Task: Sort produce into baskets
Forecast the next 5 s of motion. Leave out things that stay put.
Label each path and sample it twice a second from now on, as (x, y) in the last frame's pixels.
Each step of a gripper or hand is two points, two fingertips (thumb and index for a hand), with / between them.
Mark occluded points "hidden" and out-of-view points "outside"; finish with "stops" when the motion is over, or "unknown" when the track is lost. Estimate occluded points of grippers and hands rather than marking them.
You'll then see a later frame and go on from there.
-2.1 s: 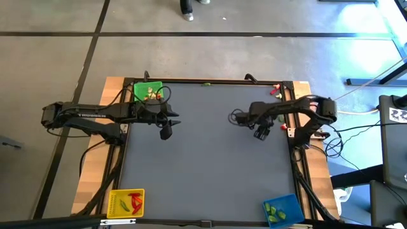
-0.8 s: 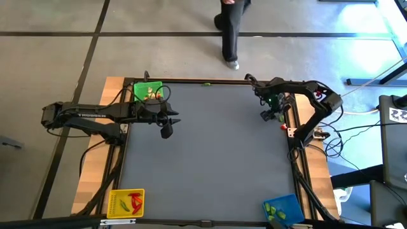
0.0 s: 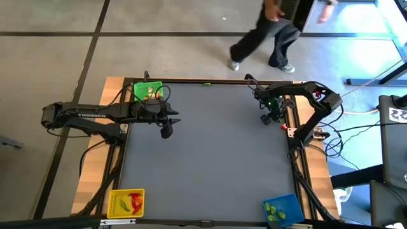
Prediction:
green toy vegetable: (281, 118) hidden hidden hidden hidden hidden hidden (285, 204) stops
hand on the left: (284, 14)/(279, 20) (309, 26)/(302, 31) (334, 39)/(326, 44) (337, 31)/(331, 35) outside outside outside outside outside outside outside
hand on the right: (321, 18)/(321, 23) (357, 24)/(356, 29) (384, 37)/(382, 42) (380, 47)/(377, 52) (348, 41)/(346, 47) (316, 36)/(315, 41) (303, 47)/(303, 53) (289, 59)/(291, 65) (279, 63)/(280, 69) (291, 42)/(292, 49) outside
robot's right gripper: (279, 121)/(281, 120) (269, 119)/(271, 117) (261, 138)/(263, 136) (268, 171)/(269, 169) (280, 209)/(281, 207) (285, 214)/(290, 208) (263, 199)/(269, 188) (256, 154)/(260, 143) (272, 133)/(276, 122) (279, 129)/(282, 119) (283, 131)/(284, 125)

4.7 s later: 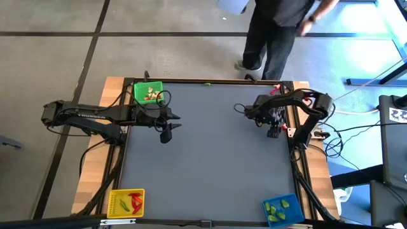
red-capped toy mushroom: (284, 127) (283, 126) (283, 126) hidden (215, 129) (205, 129) (202, 131) (198, 127) (194, 117) (190, 107) (166, 94)
hand on the left: outside outside outside outside (259, 6)/(255, 10) outside outside outside outside (312, 14)/(307, 18) (306, 20)/(301, 24)
hand on the right: (299, 29)/(301, 36) outside outside outside (309, 47)/(308, 52) outside outside (327, 16)/(325, 21) (340, 28)/(338, 34) (353, 41)/(352, 46) (353, 43)/(353, 48)
robot's left gripper: (180, 119)/(181, 125) (180, 119)/(181, 125) (180, 119)/(181, 125) (180, 120)/(182, 126) (185, 121)/(186, 131) (197, 123)/(197, 132) (200, 124)/(200, 132) (200, 127)/(200, 130) (200, 127)/(200, 127) (194, 111)/(194, 111) (165, 93)/(165, 93)
robot's right gripper: (281, 130)/(283, 122) (283, 131)/(284, 127) (279, 125)/(279, 125) (242, 130)/(242, 130) (214, 131)/(214, 131) (206, 135)/(206, 135) (204, 133)/(204, 133) (201, 130)/(201, 129) (200, 129)/(200, 126) (221, 120)/(225, 111) (237, 108)/(241, 101)

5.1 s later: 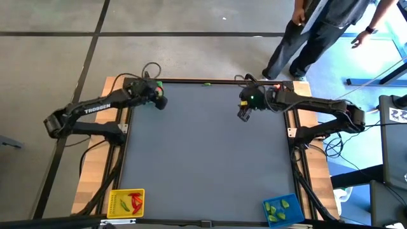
red-capped toy mushroom: hidden (280, 106) (280, 106) (280, 106) (280, 106) (280, 106) hidden (242, 101) (222, 98) (208, 106) (204, 109)
hand on the left: (304, 21)/(300, 25) (282, 26)/(278, 31) (277, 22)/(273, 26) (278, 25)/(275, 30) (280, 26)/(276, 31) (287, 20)/(281, 26) (310, 8)/(301, 14) (329, 17)/(321, 23) (358, 24)/(348, 31) (374, 35)/(361, 41) outside
hand on the right: (352, 43)/(352, 48) (332, 40)/(331, 46) (308, 41)/(309, 48) (314, 34)/(315, 41) (317, 30)/(319, 36) (315, 25)/(317, 30) outside outside outside outside outside
robot's left gripper: (158, 92)/(159, 92) (148, 88)/(152, 89) (152, 92)/(157, 95) (154, 92)/(159, 96) (154, 92)/(159, 95) (154, 92)/(159, 95) (154, 91)/(159, 95) (161, 90)/(165, 94) (182, 94)/(185, 101) (199, 99)/(201, 106) (203, 106)/(203, 114)
robot's right gripper: (238, 105)/(243, 99) (253, 99)/(260, 95) (270, 107)/(277, 103) (275, 108)/(281, 103) (278, 107)/(282, 103) (279, 106)/(279, 106) (276, 103)/(276, 103) (250, 102)/(250, 102) (222, 97)/(222, 97) (209, 103)/(209, 103) (203, 111)/(203, 111)

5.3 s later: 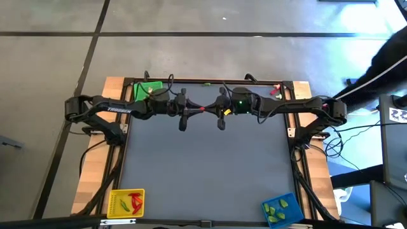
red-capped toy mushroom: (202, 109) (195, 103) (164, 95) hidden hidden hidden hidden hidden hidden hidden hidden
robot's left gripper: (203, 108)/(203, 111) (199, 104)/(199, 105) (162, 91)/(163, 92) (150, 91)/(151, 92) (147, 89)/(152, 92) (150, 85)/(156, 89) (153, 86)/(158, 91) stops
robot's right gripper: (203, 110)/(203, 110) (207, 111)/(208, 104) (226, 102)/(230, 94) (233, 102)/(237, 95) (244, 100)/(249, 94) (257, 95)/(264, 93) (265, 91)/(272, 90) (267, 92)/(273, 92) (267, 94)/(271, 95) (268, 95)/(269, 95) (265, 87)/(266, 87)

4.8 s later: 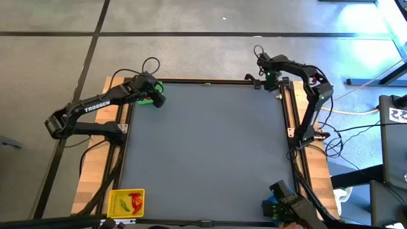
red chili pepper: hidden hidden (200, 103) (197, 105) (193, 109) (189, 112) hidden hidden hidden hidden (129, 205)
robot's left gripper: (154, 86)/(159, 91) (169, 91)/(173, 96) (183, 97)/(185, 102) (191, 101)/(192, 108) (193, 102)/(193, 105) (192, 104)/(192, 105) (178, 128)/(178, 129) (152, 168)/(152, 169) (139, 194)/(139, 195) (134, 196)/(133, 201) (150, 172)/(149, 179)
robot's right gripper: (269, 91)/(270, 91) (246, 86)/(247, 86) (210, 100)/(210, 99) (195, 107)/(195, 106) (194, 106)/(194, 104) (194, 108)/(194, 104) (214, 119)/(215, 112) (218, 124)/(218, 118) (218, 126)/(219, 119) (216, 125)/(217, 118) (216, 119)/(218, 113)

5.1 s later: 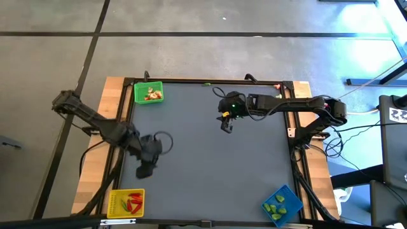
green chili pepper: (206, 84) (206, 84) (206, 84) (206, 84) (206, 84) (206, 84) (207, 88) (200, 94) (194, 100) (187, 106) hidden
robot's left gripper: (155, 163)/(155, 170) (174, 117)/(177, 123) (192, 95)/(195, 100) (198, 77)/(201, 81) (207, 81)/(209, 85) (206, 83)/(208, 87) (206, 84)/(208, 88) (206, 91)/(206, 91) (203, 87)/(203, 88) (184, 104)/(185, 105) (166, 148)/(166, 148)
robot's right gripper: (217, 118)/(219, 112) (219, 120)/(221, 114) (218, 123)/(220, 117) (232, 127)/(234, 121) stops

